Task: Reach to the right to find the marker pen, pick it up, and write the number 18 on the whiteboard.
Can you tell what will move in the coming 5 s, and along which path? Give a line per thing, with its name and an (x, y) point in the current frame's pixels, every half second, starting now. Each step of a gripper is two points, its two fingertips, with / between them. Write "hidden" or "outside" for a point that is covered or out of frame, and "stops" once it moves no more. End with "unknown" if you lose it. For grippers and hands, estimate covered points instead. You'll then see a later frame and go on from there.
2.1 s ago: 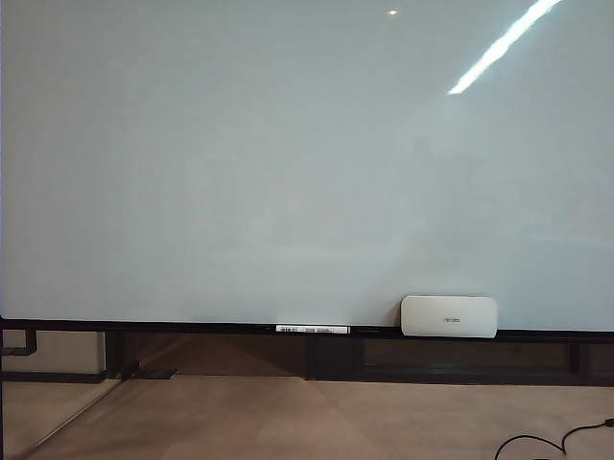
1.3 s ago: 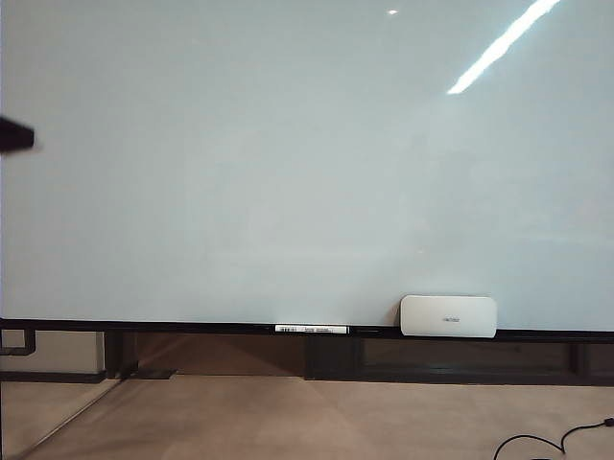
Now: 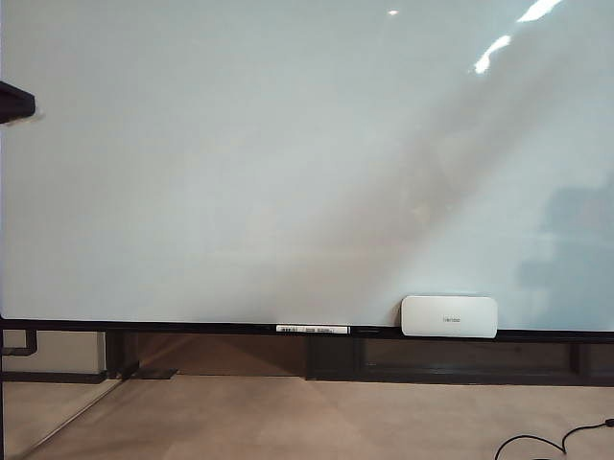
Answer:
robot's left gripper: (77, 154)/(77, 154) (68, 135)/(68, 135) (54, 174)/(54, 174) (40, 202)/(40, 202) (36, 207)/(36, 207) (25, 208)/(25, 208) (18, 209)/(18, 209) (15, 210)/(15, 210) (13, 212)/(13, 212) stops

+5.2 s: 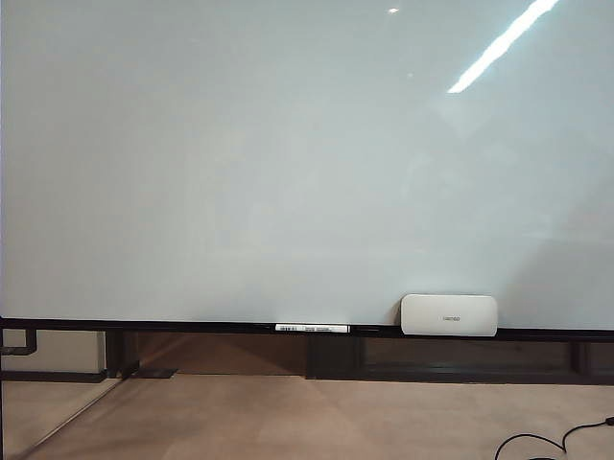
robot's left gripper: (12, 214)/(12, 214) (12, 214)/(12, 214) (10, 214)/(10, 214) (10, 214)/(10, 214) (9, 220)/(9, 220) (9, 221)/(9, 221) (24, 218)/(24, 218) (36, 158)/(36, 158) outside outside outside
robot's right gripper: outside outside outside outside outside outside outside outside outside outside (349, 1)/(358, 2)

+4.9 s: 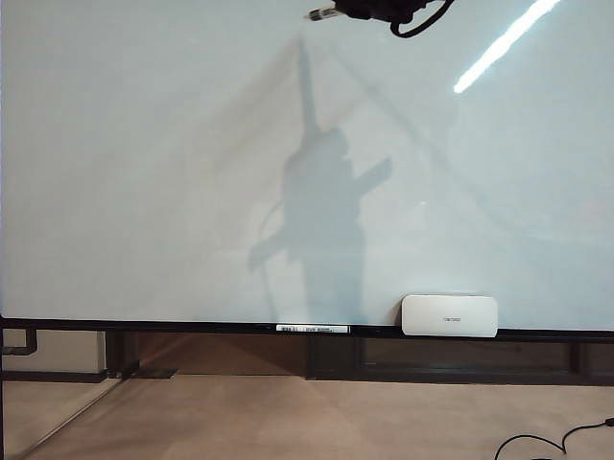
marker pen: (338, 11) (349, 2) (348, 4) (351, 23) (349, 63) hidden hidden (367, 11) (368, 14) (368, 41) (367, 90)
robot's right gripper: (342, 6)/(350, 7) outside outside (357, 9)/(365, 9) (356, 61)/(364, 60) (353, 96)/(361, 95) outside (378, 19)/(386, 17) (380, 13)/(389, 11) (383, 31)/(391, 29) (379, 112)/(387, 109)

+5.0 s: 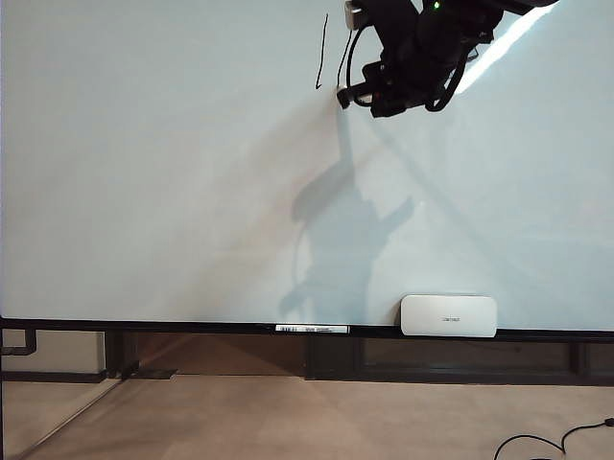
marker pen: (366, 96) (376, 13) (376, 15) (372, 22) (387, 30) (397, 49) (403, 85) (392, 74) (370, 56) (372, 58) (378, 62)
robot's right gripper: (379, 110)/(386, 108) (391, 5)/(399, 3) (385, 31)/(393, 29) (384, 34)/(392, 32) (410, 40)/(418, 37) (411, 68)/(420, 65) (421, 119)/(429, 116) (396, 82)/(404, 80) (379, 71)/(387, 69) (382, 77)/(390, 75) (383, 86)/(391, 84)

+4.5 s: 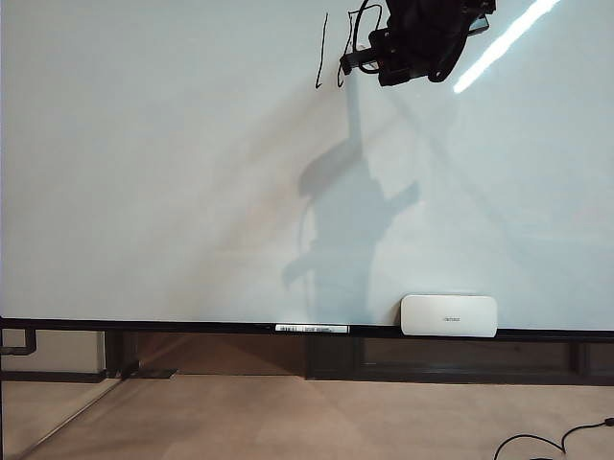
marker pen: (372, 59) (378, 62) (379, 64) (368, 64) (364, 74) (367, 95) (375, 92) (386, 64) (396, 24) hidden hidden
robot's right gripper: (382, 78)/(390, 76) (384, 86)/(392, 84) (402, 88)/(410, 85) (400, 67)/(409, 64) (366, 104)/(374, 102) (372, 110)/(380, 108) (387, 110)/(395, 108) (401, 114)/(409, 111) (410, 31)/(419, 29) outside outside

